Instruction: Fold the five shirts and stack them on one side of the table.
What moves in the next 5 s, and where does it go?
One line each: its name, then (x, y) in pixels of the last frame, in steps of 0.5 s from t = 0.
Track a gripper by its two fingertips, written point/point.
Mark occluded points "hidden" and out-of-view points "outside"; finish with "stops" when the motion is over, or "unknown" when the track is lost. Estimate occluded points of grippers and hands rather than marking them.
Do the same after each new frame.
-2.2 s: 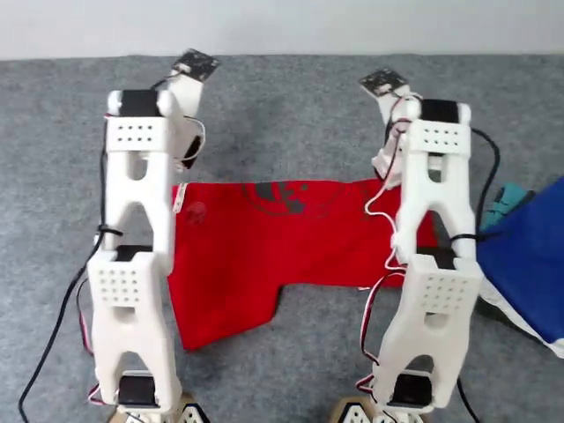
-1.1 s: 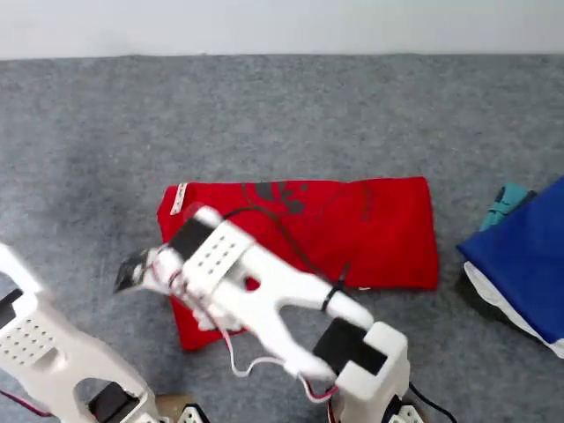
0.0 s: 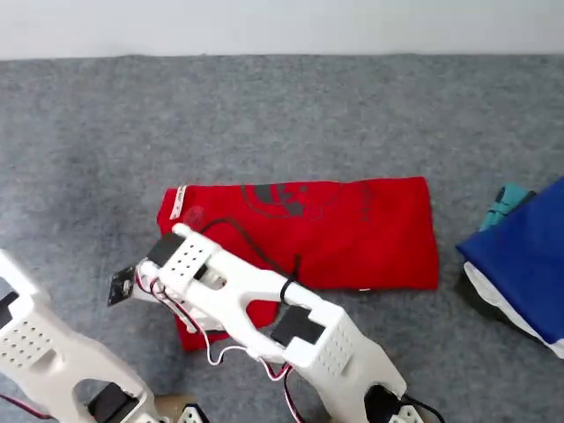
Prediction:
red T-shirt: (284, 247) (287, 242) (289, 240) (289, 240) (288, 241) (286, 244) (284, 246) (284, 247) (284, 247) (294, 237) (297, 234)
right gripper: (225, 330)/(229, 321) (227, 279)/(232, 273) (233, 242)/(239, 237) (244, 223)/(250, 218) (238, 253)/(254, 238) (226, 302)/(243, 281) (223, 339)/(239, 316) (225, 343)/(237, 326) (225, 329)/(230, 322) (223, 264)/(229, 258) (237, 250)/(244, 243)

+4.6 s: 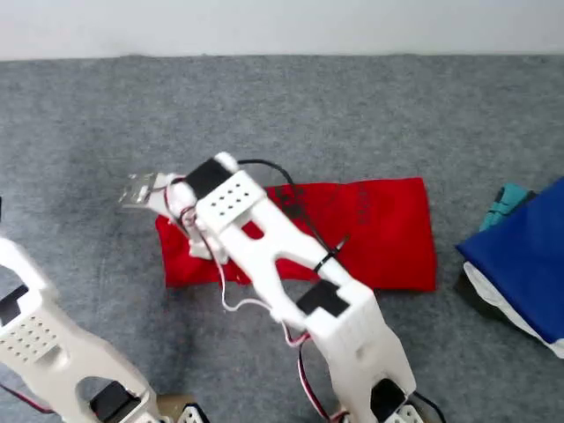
red T-shirt: (297, 234) (297, 234) (297, 234) (297, 234) (297, 234) (297, 234) (297, 234) (297, 234) (297, 234) (293, 234) (276, 233)
right gripper: (223, 249)/(229, 242) (241, 250)/(248, 243) (259, 251)/(267, 244) (274, 252)/(283, 244) (277, 250)/(289, 241) (281, 248)/(295, 238) (289, 224)/(311, 212) (386, 215)/(423, 216) (390, 234)/(428, 234) (384, 237)/(397, 237) (328, 212)/(339, 209)

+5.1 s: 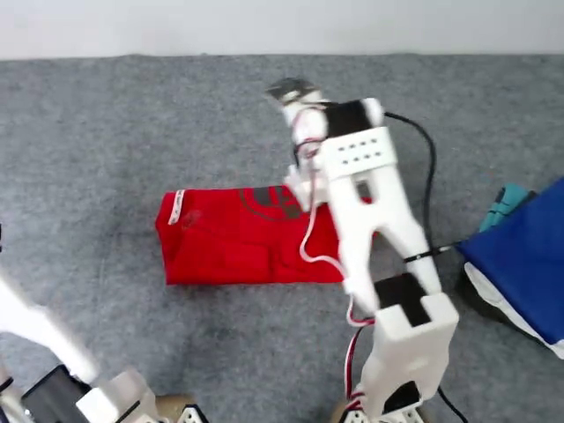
red T-shirt: (272, 233) (244, 234) (231, 234) (226, 234) (225, 234) (219, 238) (217, 238) (216, 238) (216, 238) (223, 242) (244, 253)
right gripper: (317, 207)/(327, 204) (248, 217)/(256, 211) (206, 215)/(213, 209) (184, 223)/(198, 209) (243, 218)/(258, 206) (192, 272)/(201, 263) (224, 228)/(236, 218) (241, 220)/(272, 205) (249, 250)/(289, 235) (266, 276)/(294, 263) (296, 274)/(313, 265)

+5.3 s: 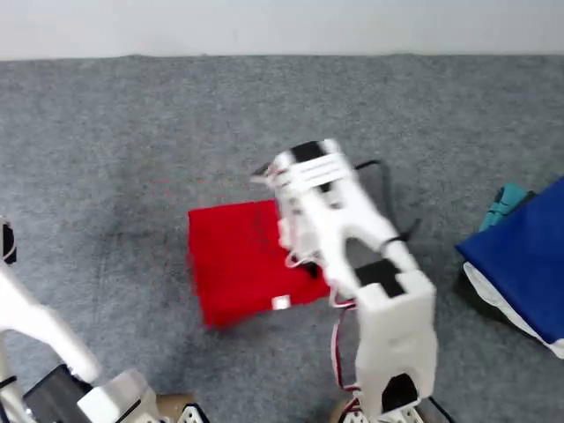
red T-shirt: (256, 259) (308, 241) (304, 229) (307, 229) (307, 229) (306, 229) (311, 231) (325, 235) (394, 198) (480, 191) (531, 239)
right gripper: (314, 273)/(325, 266) (365, 213)/(371, 205) (359, 182)/(374, 166) (358, 184)/(386, 176) (339, 207)/(383, 207) (320, 215)/(362, 219) (322, 218)/(345, 222) (336, 214)/(350, 216) (380, 178)/(392, 179) (469, 169)/(481, 173) (553, 207)/(562, 213)

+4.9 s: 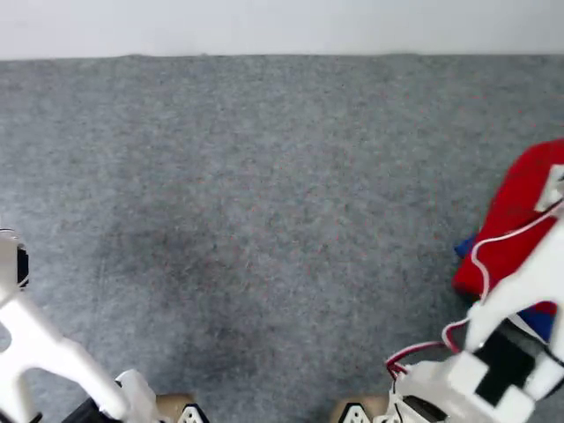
red T-shirt: (531, 234) (531, 260) (531, 263) stops
left gripper: outside outside outside outside outside (66, 250)/(54, 250) (142, 240)/(131, 239) (171, 238)/(161, 241) (177, 257)/(169, 259) (180, 282)/(171, 283) (180, 284)/(171, 284)
right gripper: (553, 207)/(562, 213) outside outside (525, 241)/(551, 264) (521, 236)/(547, 257) (499, 238)/(525, 255) (419, 263)/(439, 269) (395, 275)/(408, 276) (385, 285)/(394, 285) (376, 306)/(385, 306) (376, 306)/(385, 306)

